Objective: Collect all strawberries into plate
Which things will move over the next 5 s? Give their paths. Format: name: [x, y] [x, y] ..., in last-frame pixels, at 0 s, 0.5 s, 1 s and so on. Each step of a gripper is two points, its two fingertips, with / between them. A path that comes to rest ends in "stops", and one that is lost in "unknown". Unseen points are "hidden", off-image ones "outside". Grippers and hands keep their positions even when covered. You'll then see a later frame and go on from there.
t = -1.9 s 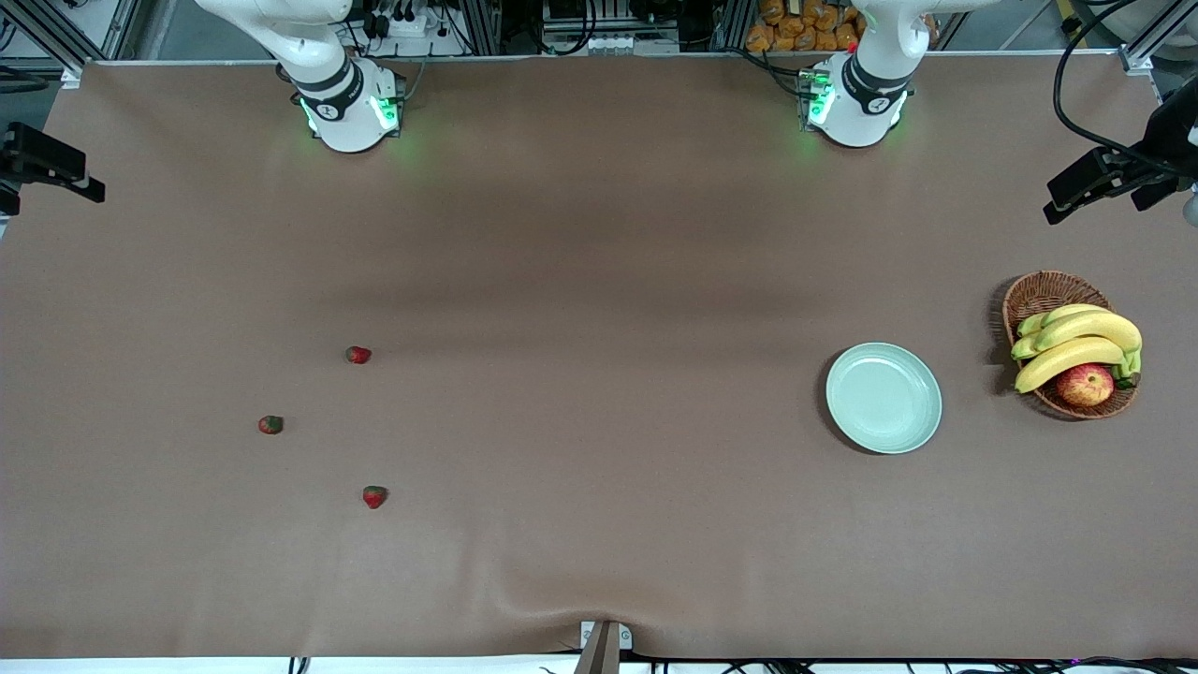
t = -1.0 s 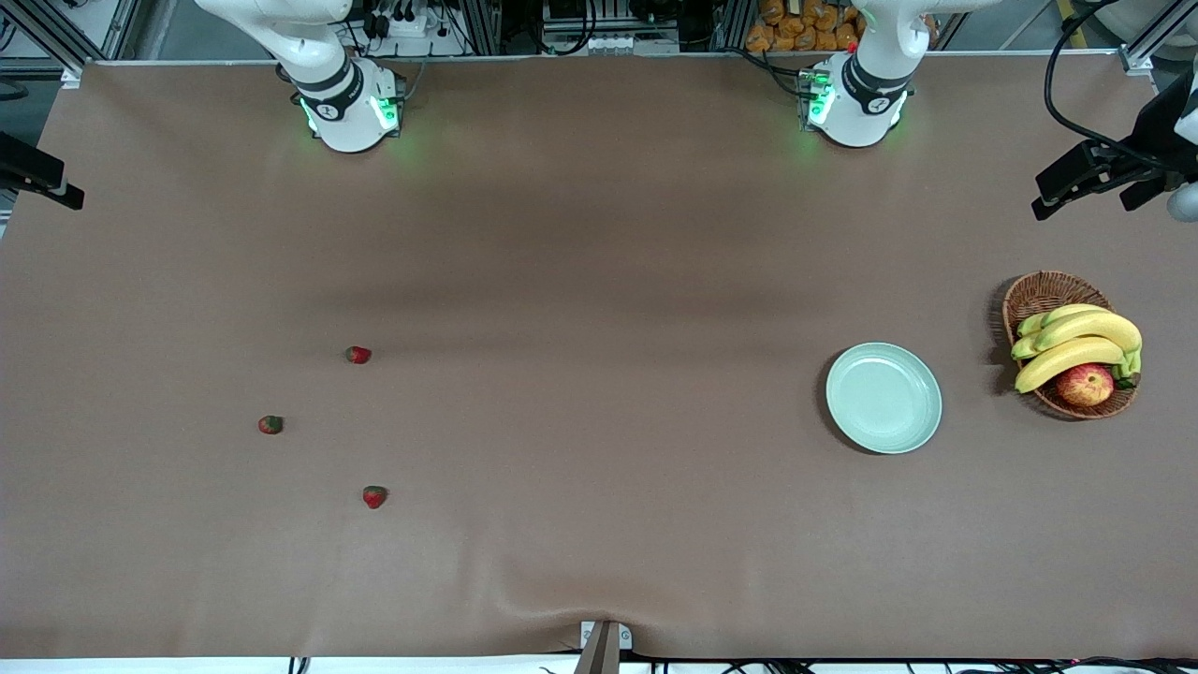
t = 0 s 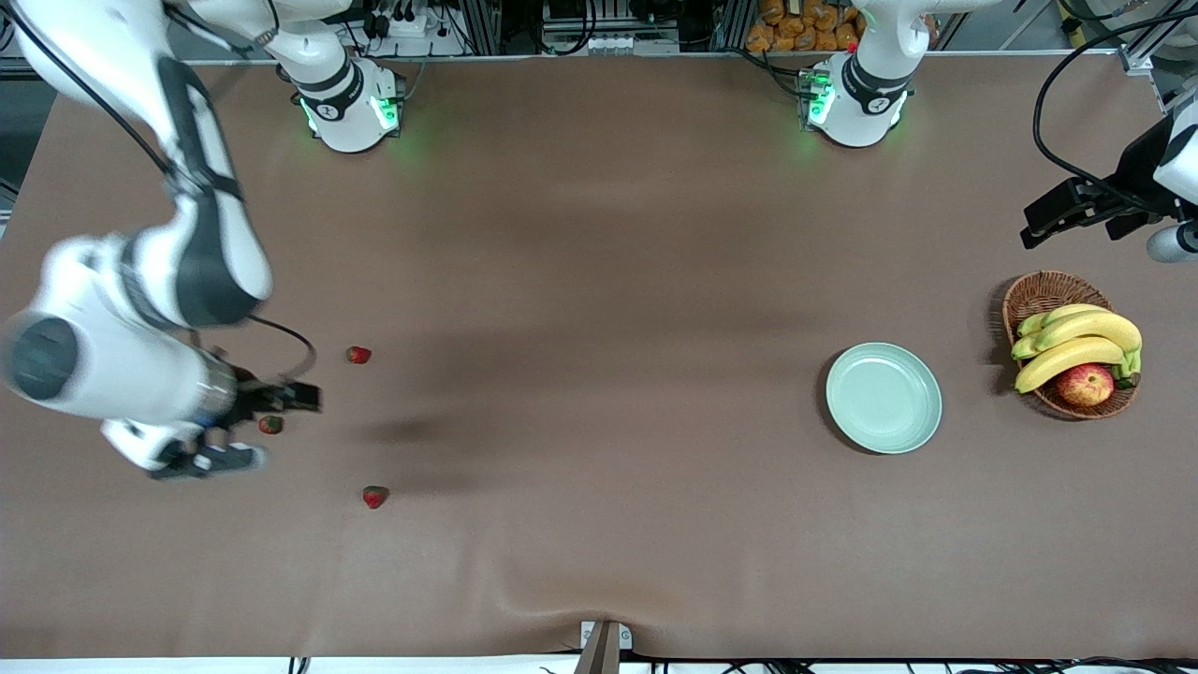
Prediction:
red strawberry: [374, 496] [374, 496] [374, 496] [374, 496] [384, 490] [446, 457] [535, 410] hidden hidden [663, 359] [663, 359]
robot's left gripper: [1027, 243]/[1105, 234] [1027, 243]/[1105, 234] [1030, 246]/[1108, 236] [1029, 248]/[1106, 238] [1029, 251]/[1106, 241] [1029, 254]/[1106, 243] [1029, 256]/[1106, 246] [1030, 257]/[1107, 247] [1030, 266]/[1106, 256] [1023, 270]/[1099, 260] [961, 306]/[1033, 297]
robot's right gripper: [259, 416]/[319, 408] [332, 472]/[385, 472] [345, 487]/[393, 495] [355, 491]/[391, 497] [364, 497]/[380, 499] [431, 460]/[449, 459] [583, 378]/[601, 377] [662, 349]/[678, 350] [649, 361]/[672, 364] [589, 371]/[639, 381] [409, 405]/[463, 420]

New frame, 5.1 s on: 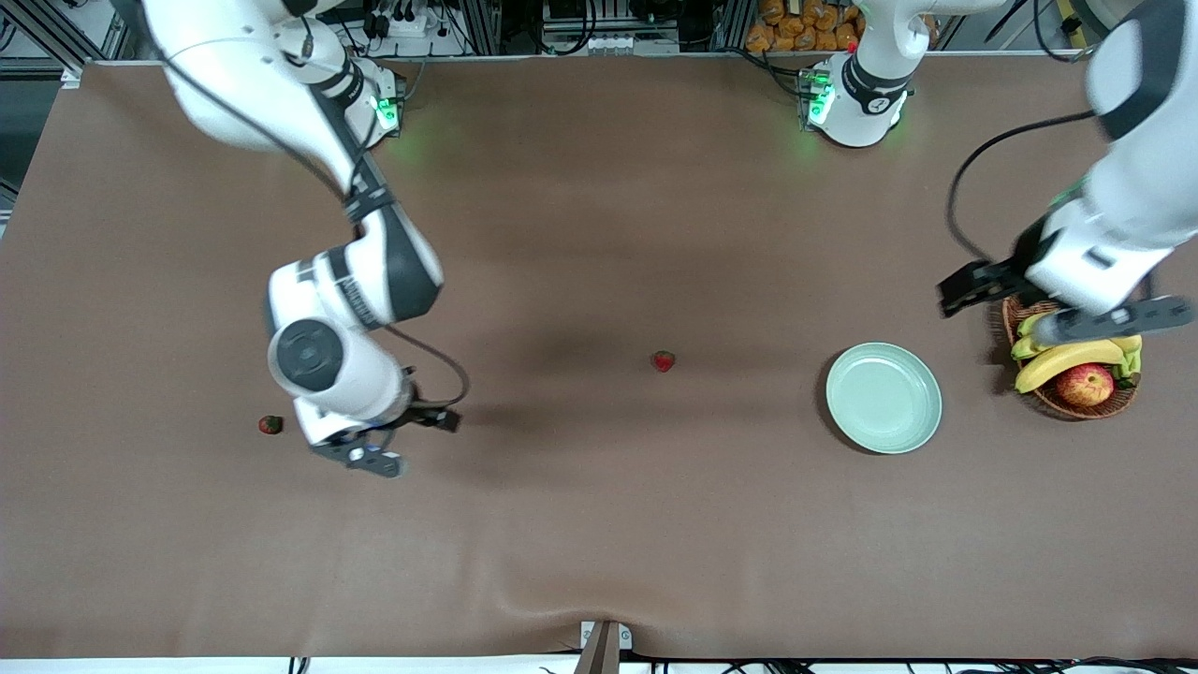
red strawberry: hidden [357, 354] [357, 354] [357, 354] [357, 354] [357, 354] [357, 354] [359, 354] [368, 356] [378, 358] [430, 353]
robot's left gripper: [942, 314]/[1012, 304] [814, 360]/[876, 348] [698, 375]/[751, 361] [658, 373]/[707, 364] [649, 367]/[689, 361] [650, 366]/[681, 361] [649, 366]/[672, 363] [654, 366]/[672, 364] [685, 385]/[701, 381] [813, 373]/[831, 369] [899, 380]/[917, 375]
robot's right gripper: [392, 407]/[444, 424] [325, 395]/[377, 409] [295, 382]/[346, 385] [308, 362]/[358, 362] [319, 359]/[366, 359] [322, 357]/[369, 357] [332, 354]/[378, 356] [337, 352]/[377, 354] [352, 350]/[370, 351] [373, 355]/[391, 355] [429, 351]/[447, 352]

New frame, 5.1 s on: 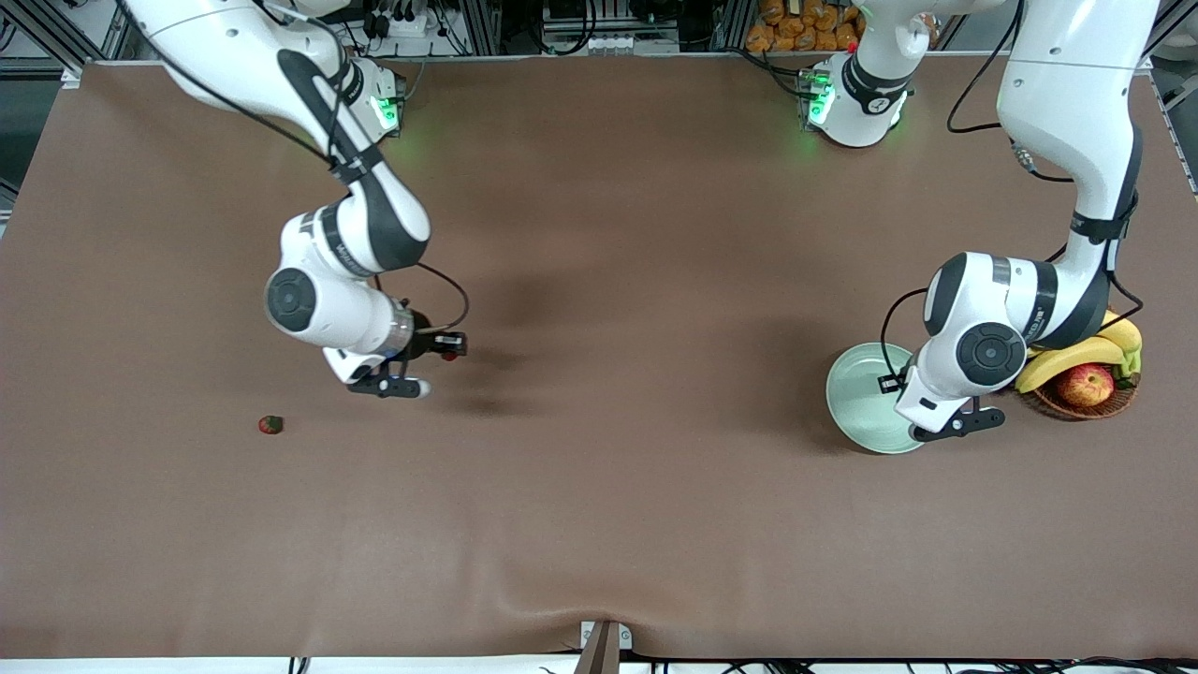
red strawberry: [446, 352] [522, 347] [573, 352] [625, 357] [634, 365] [635, 367] [635, 367] [635, 367] hidden hidden hidden
robot's left gripper: [901, 383]/[919, 379] [888, 397]/[928, 386] [881, 417]/[933, 399] [854, 422]/[908, 405] [838, 415]/[889, 394] [816, 411]/[864, 383] [779, 400]/[826, 370] [669, 414]/[710, 379] [621, 402]/[660, 370] [622, 394]/[655, 360] [614, 385]/[646, 352]
robot's right gripper: [445, 348]/[463, 349] [526, 340]/[544, 344] [584, 349]/[601, 353] [632, 351]/[648, 355] [625, 359]/[655, 365] [593, 364]/[638, 375] [466, 379]/[514, 392] [292, 398]/[340, 404] [218, 404]/[270, 405] [221, 416]/[269, 424] [233, 425]/[279, 436]

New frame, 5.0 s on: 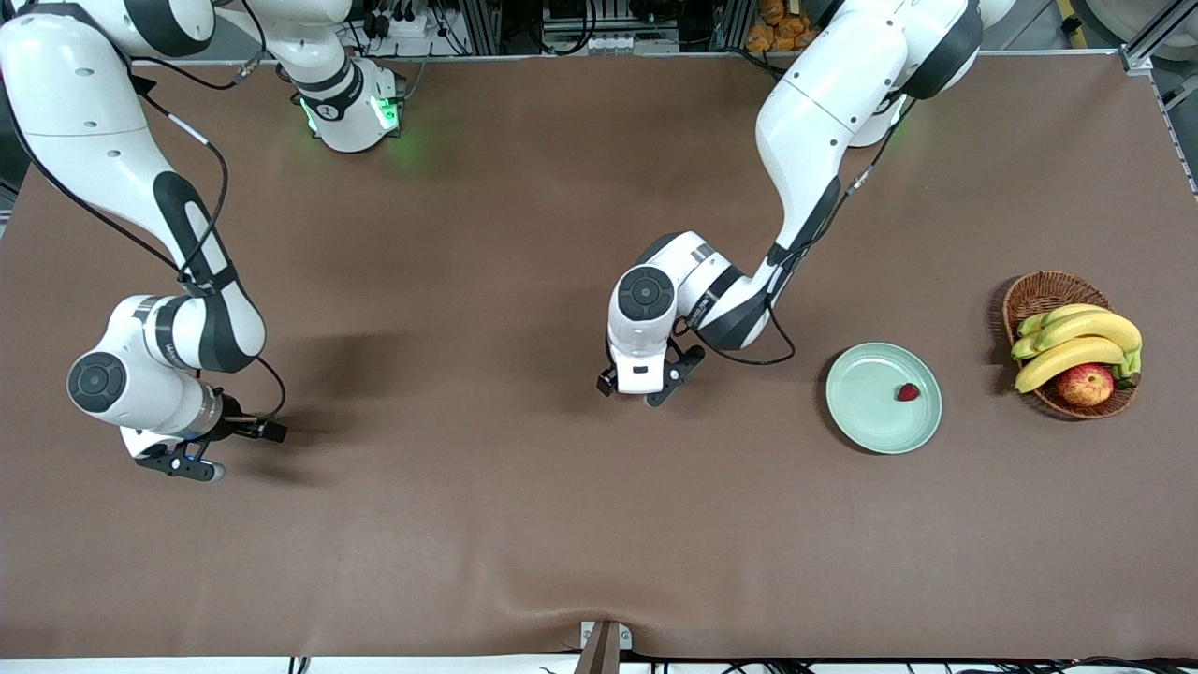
red strawberry: hidden hidden hidden hidden hidden hidden [895, 370] [915, 371] [891, 387] [885, 395] [885, 397]
strawberry with dark green top: [271, 425] [271, 425] [271, 425] [271, 425] [280, 424] [363, 408] [498, 379] [587, 363] [618, 361] stops
robot's left gripper: [614, 385]/[646, 352] [621, 382]/[642, 359] [627, 379]/[639, 366] [638, 398]/[649, 384] [681, 411]/[691, 395] [789, 407]/[801, 390] [900, 377]/[916, 365] [914, 385]/[929, 376] [881, 400]/[894, 392] [891, 416]/[922, 400] [930, 403]/[978, 380]
robot's right gripper: [233, 425]/[279, 436] [238, 422]/[284, 433] [240, 417]/[285, 428] [258, 422]/[276, 425] [256, 426]/[273, 428] [353, 415]/[372, 414] [488, 381]/[506, 381] [580, 369]/[598, 372] [613, 369]/[632, 372] [576, 391]/[622, 401] [477, 408]/[529, 414]

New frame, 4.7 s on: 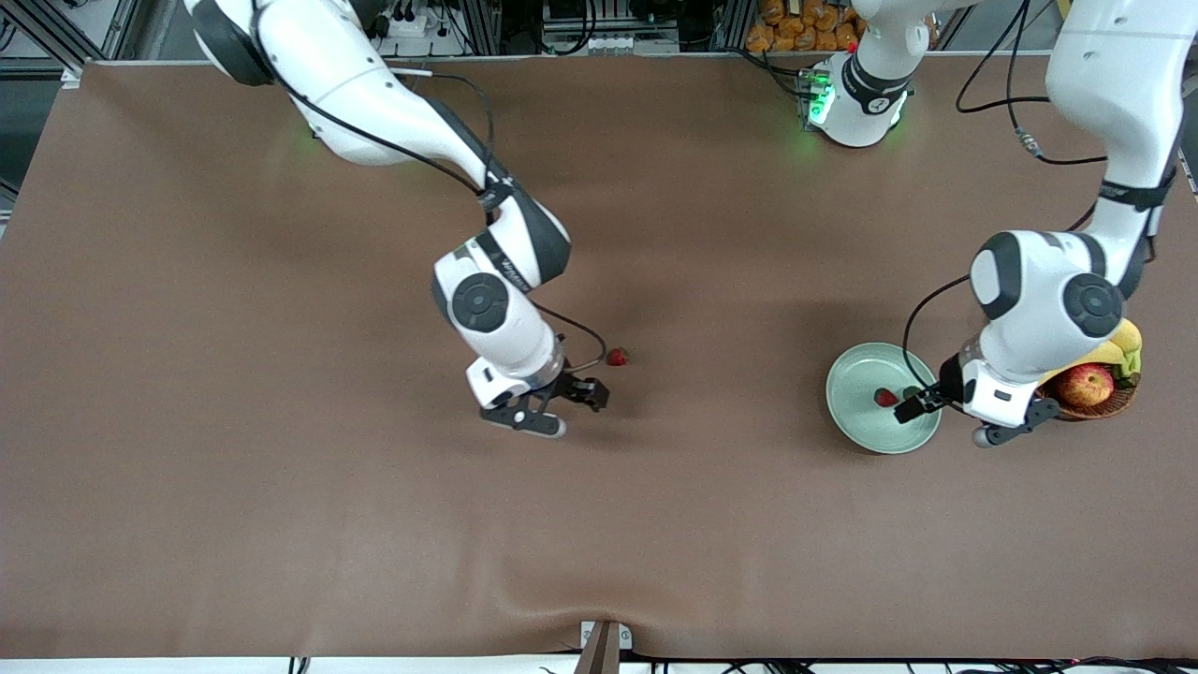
robot's left gripper: [902, 419]/[943, 398] [948, 388]/[1001, 364] [829, 376]/[883, 349] [696, 390]/[730, 346] [667, 409]/[676, 358] [626, 389]/[624, 340] [615, 380]/[609, 336] [609, 376]/[604, 332] [625, 384]/[620, 340] [625, 383]/[620, 340] [623, 372]/[621, 349]
robot's right gripper: [548, 397]/[596, 406] [437, 411]/[491, 415] [341, 390]/[400, 391] [196, 349]/[260, 347] [100, 277]/[170, 277] [66, 245]/[137, 246] [58, 242]/[130, 243] stops

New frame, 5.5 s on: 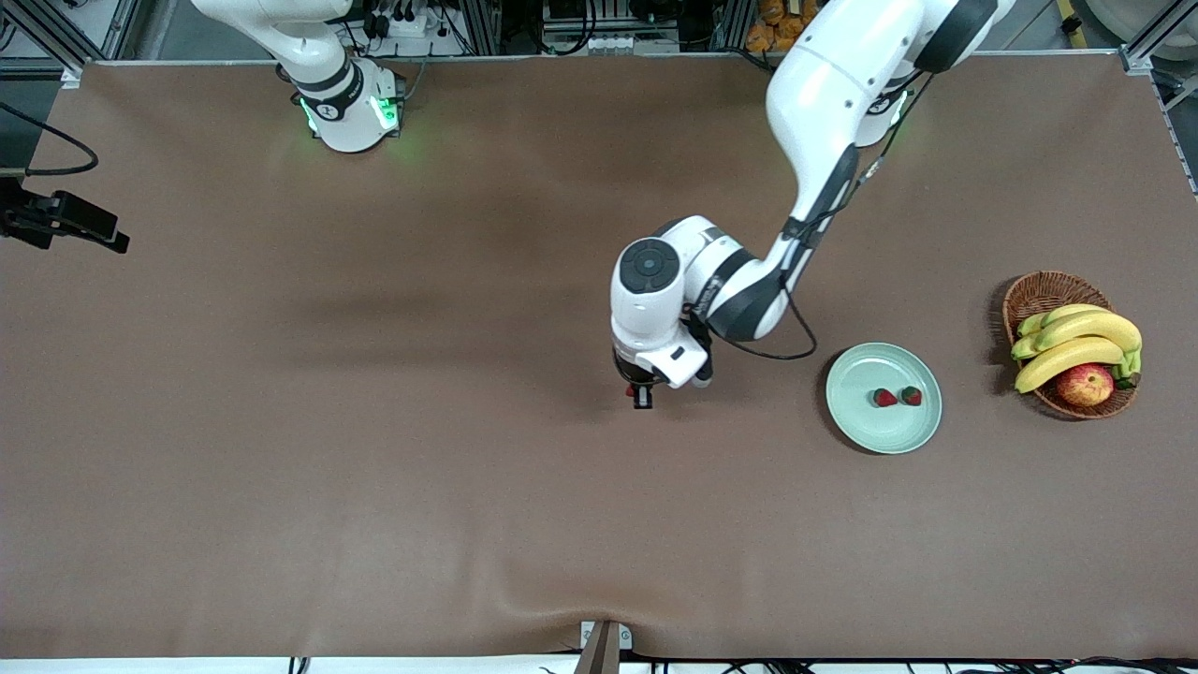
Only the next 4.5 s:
strawberry with dark green top: [633, 389] [709, 380] [789, 367] [846, 363] [873, 368] [916, 372] [947, 364] [944, 358] [917, 369] [908, 374]
robot's left gripper: [640, 400]/[639, 383] [702, 404]/[703, 384] [797, 377]/[804, 357] [845, 378]/[854, 360] [869, 384]/[880, 367] [912, 391]/[924, 375] [943, 380]/[958, 367] [939, 371]/[955, 360] [913, 381]/[928, 371] [903, 387]/[916, 378]
robot's right gripper: [54, 242]/[125, 246] [56, 243]/[126, 246] [56, 243]/[127, 246] [60, 243]/[130, 246] [78, 240]/[148, 244] stops

